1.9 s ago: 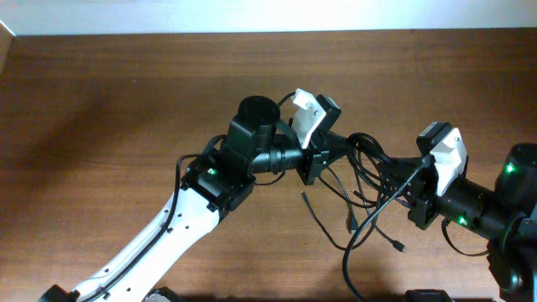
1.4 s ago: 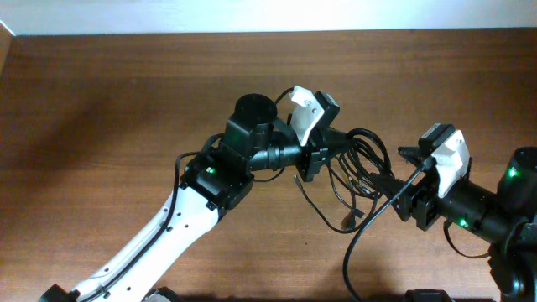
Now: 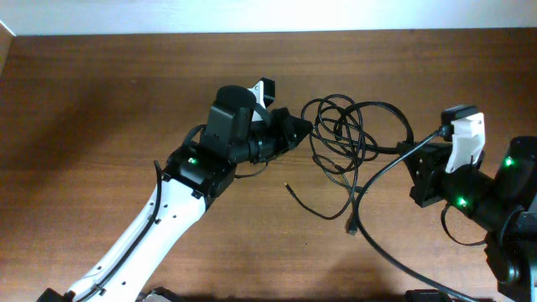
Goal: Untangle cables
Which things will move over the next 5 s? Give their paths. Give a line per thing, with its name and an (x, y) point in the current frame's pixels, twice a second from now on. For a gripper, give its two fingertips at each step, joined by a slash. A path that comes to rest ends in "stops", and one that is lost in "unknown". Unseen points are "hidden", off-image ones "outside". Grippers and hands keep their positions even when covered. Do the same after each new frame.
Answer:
thin black cable: (339, 158) (340, 148) (338, 153) (336, 154) (335, 153) (335, 155) (342, 168) (356, 188) (359, 198) (351, 203) (345, 205)
thick black cable: (356, 143) (352, 154) (350, 167) (349, 169) (349, 168) (349, 168) (358, 172) (373, 183) (370, 191) (363, 194) (358, 196)
robot's left gripper: (309, 125)/(309, 125) (317, 105)/(317, 105) (330, 119)/(330, 119) (329, 118)/(329, 118) (330, 117)/(330, 117) (330, 117)/(330, 117) (299, 134)/(306, 135) (297, 138)/(323, 163) (297, 137)/(315, 172) (314, 147)/(325, 192) (328, 169)/(332, 191)
robot's right gripper: (401, 145)/(402, 145) (402, 154)/(427, 149) (375, 175)/(412, 148) (360, 173)/(381, 154) (362, 162)/(373, 151) (359, 157)/(359, 157) (375, 155)/(376, 155) (386, 169)/(386, 169) (386, 173)/(386, 173) (378, 176)/(378, 176) (372, 181)/(372, 181)

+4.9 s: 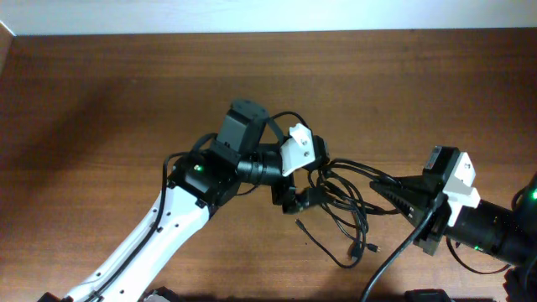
thin black cable: (344, 206) (347, 201) (332, 168) (343, 170) (347, 167) (341, 144) (339, 130) (337, 131) (335, 138) (333, 150) (331, 150)
thick black cable: (357, 196) (359, 195) (344, 166) (352, 172) (357, 173) (355, 160) (352, 154) (353, 156) (365, 155) (382, 152) (377, 156)
robot's left gripper: (326, 158)/(333, 198) (329, 181)/(329, 181) (306, 147)/(306, 147) (322, 155)/(322, 155) (330, 142)/(330, 142) (316, 110)/(316, 110) (322, 112)/(322, 112) (322, 104)/(322, 104) (288, 124)/(288, 124) (273, 142)/(273, 142) (301, 114)/(301, 114)
robot's right gripper: (373, 181)/(373, 181) (374, 178)/(375, 177) (407, 175)/(439, 164) (367, 188)/(395, 158) (362, 173)/(372, 162) (365, 175)/(373, 166) (360, 164)/(367, 156) (361, 159)/(362, 159) (373, 163)/(373, 163) (416, 153)/(416, 153) (465, 177)/(465, 177)

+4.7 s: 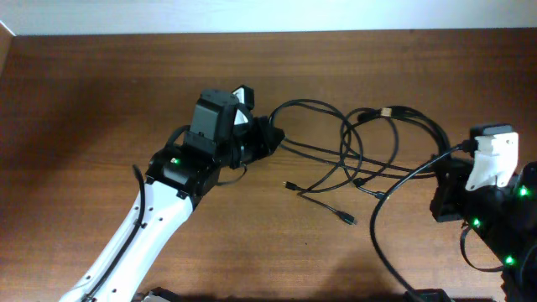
thin black cable: (332, 154) (330, 147) (328, 139) (327, 122) (322, 93) (302, 69) (303, 78) (306, 91) (312, 138) (302, 180) (295, 190)
thick black cable: (389, 151) (369, 160) (349, 169) (337, 167) (332, 148) (319, 126) (325, 138) (341, 146) (362, 155) (371, 157) (357, 171)
robot's left gripper: (281, 133)/(281, 133) (312, 111)/(312, 111) (298, 102)/(298, 102) (297, 93)/(297, 93) (291, 68)/(291, 68) (273, 46)/(273, 46) (280, 45)/(280, 45) (279, 60)/(279, 60) (265, 122)/(265, 122) (260, 130)/(294, 147) (301, 116)/(326, 154)
robot's right gripper: (438, 158)/(438, 158) (476, 189)/(477, 189) (447, 167)/(484, 182) (379, 177)/(409, 162) (353, 164)/(374, 146) (326, 162)/(341, 140) (331, 141)/(351, 122) (344, 136)/(345, 135) (378, 133)/(378, 133) (387, 133)/(387, 133) (371, 144)/(371, 144)

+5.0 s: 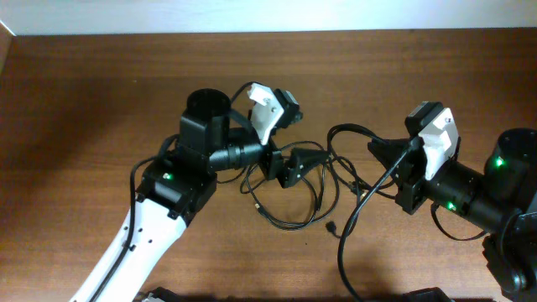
thick black cable: (357, 171) (354, 171) (354, 169) (358, 169) (361, 168) (359, 171) (355, 171) (353, 164) (341, 153) (322, 140) (327, 143)
robot's left gripper: (301, 116)/(326, 154) (308, 119)/(332, 156) (315, 128)/(321, 136) (318, 126)/(331, 145) (316, 127)/(332, 150) (333, 141)/(340, 153) (337, 147)/(337, 147) (330, 138)/(330, 138) (323, 132)/(323, 132) (273, 127)/(273, 127) (321, 135)/(321, 135)
robot's right gripper: (371, 144)/(371, 144) (366, 148)/(366, 148) (366, 148)/(366, 148) (368, 146)/(368, 146) (379, 141)/(379, 141) (370, 148)/(370, 148) (366, 152)/(373, 144) (372, 150)/(382, 141) (380, 148)/(380, 147) (411, 134)/(411, 134) (379, 152)/(405, 137)

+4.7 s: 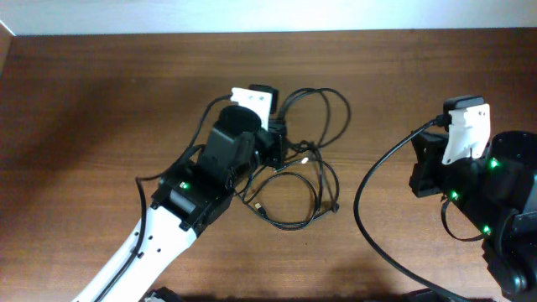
thick black cable: (314, 134) (336, 149) (351, 155) (355, 147) (360, 144) (337, 152) (307, 151) (282, 152) (257, 153) (251, 185) (225, 176)
robot's left gripper: (283, 122)/(283, 122) (326, 140)/(326, 140) (314, 128)/(314, 128) (279, 128)/(279, 128) (283, 145)/(283, 145) (279, 176)/(279, 176) (279, 119)/(279, 119) (203, 81)/(203, 81) (216, 95)/(216, 95) (204, 149)/(204, 149) (152, 105)/(152, 105)
robot's right gripper: (412, 135)/(413, 135) (378, 147)/(388, 141) (381, 146)/(381, 146) (409, 136)/(409, 136) (448, 144)/(448, 144) (453, 146)/(453, 146) (441, 145)/(491, 169) (421, 140)/(470, 160) (362, 150)/(406, 148) (348, 152)/(387, 147) (348, 152)/(386, 147)

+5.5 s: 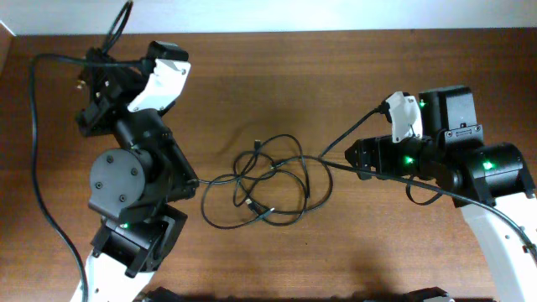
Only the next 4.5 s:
thick black cable: (185, 141) (206, 177) (219, 193) (224, 185) (229, 179) (232, 178) (234, 181) stops
robot's left gripper: (96, 52)/(96, 52) (163, 120)/(163, 120) (166, 127)/(187, 152) (169, 139)/(211, 154) (168, 180)/(201, 166) (203, 211)/(218, 199) (195, 233)/(222, 202) (183, 231)/(207, 197) (189, 236)/(207, 211) (201, 220)/(201, 220)
robot's right gripper: (348, 154)/(386, 147) (343, 157)/(380, 147) (343, 158)/(380, 147) (343, 159)/(380, 148) (348, 164)/(386, 153) stops

